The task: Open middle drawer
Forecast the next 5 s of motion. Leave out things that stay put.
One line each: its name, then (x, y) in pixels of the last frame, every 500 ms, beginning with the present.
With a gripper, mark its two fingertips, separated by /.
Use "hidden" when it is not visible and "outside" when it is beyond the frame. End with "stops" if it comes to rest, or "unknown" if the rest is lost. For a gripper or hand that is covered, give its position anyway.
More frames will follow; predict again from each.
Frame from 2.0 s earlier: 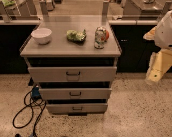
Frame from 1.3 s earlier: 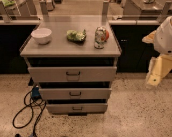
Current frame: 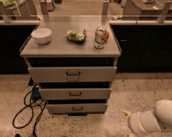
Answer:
robot gripper: (121, 111)/(121, 136) (112, 117)/(110, 136) (104, 115)/(102, 136) (101, 109)/(98, 135) (99, 98)/(94, 127) (99, 88)/(91, 115) (96, 86)/(88, 111) (95, 87)/(87, 111) (95, 86)/(85, 109) (91, 85)/(82, 106) (89, 84)/(80, 105)

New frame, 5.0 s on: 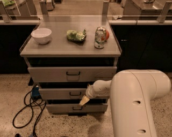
grey drawer with black handle: (75, 93) (75, 92) (75, 92) (75, 93) (75, 93) (75, 94) (75, 94) (75, 95) (75, 96) (74, 97) (75, 97)
robot gripper: (89, 84)/(80, 105) (89, 84)/(80, 104) (88, 85)/(81, 99) (88, 87)/(83, 95) (88, 87)/(83, 95) (87, 88)/(83, 95) (87, 88)/(83, 96) (87, 90)/(84, 97) (86, 92)/(83, 99) (86, 94)/(83, 101) (87, 95)/(84, 102)

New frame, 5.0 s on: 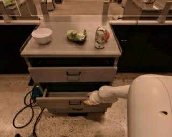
grey drawer with black handle: (75, 97) (75, 98) (75, 98) (75, 99) (75, 99) (75, 99) (75, 100) (74, 101) stops
robot gripper: (87, 95)/(84, 102) (86, 97)/(84, 103) (86, 98)/(84, 104) (86, 98)/(84, 104) (86, 99)/(84, 105) (86, 100)/(84, 106) (86, 101)/(84, 107) (86, 104)/(85, 109) (87, 106)/(85, 111) stops

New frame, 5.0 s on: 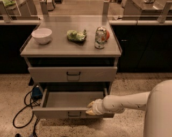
robot gripper: (87, 106)/(86, 112) (87, 106)/(86, 112) (90, 107)/(87, 120) (96, 108)/(90, 133) (97, 108)/(90, 136) (96, 103)/(89, 132) (96, 100)/(91, 128) (96, 102)/(90, 123) (94, 105)/(91, 119) (94, 109)/(91, 118) (93, 110)/(92, 119)

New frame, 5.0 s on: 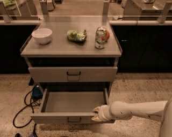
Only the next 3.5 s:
grey drawer with black handle: (74, 105) (74, 107) (74, 108) (74, 109) (74, 110) stops
robot gripper: (93, 110)/(92, 119) (93, 112)/(91, 121) (93, 114)/(91, 124) (94, 116)/(90, 126) (94, 118)/(90, 128) (94, 119)/(90, 130) (94, 119)/(90, 130) (94, 119)/(89, 134)

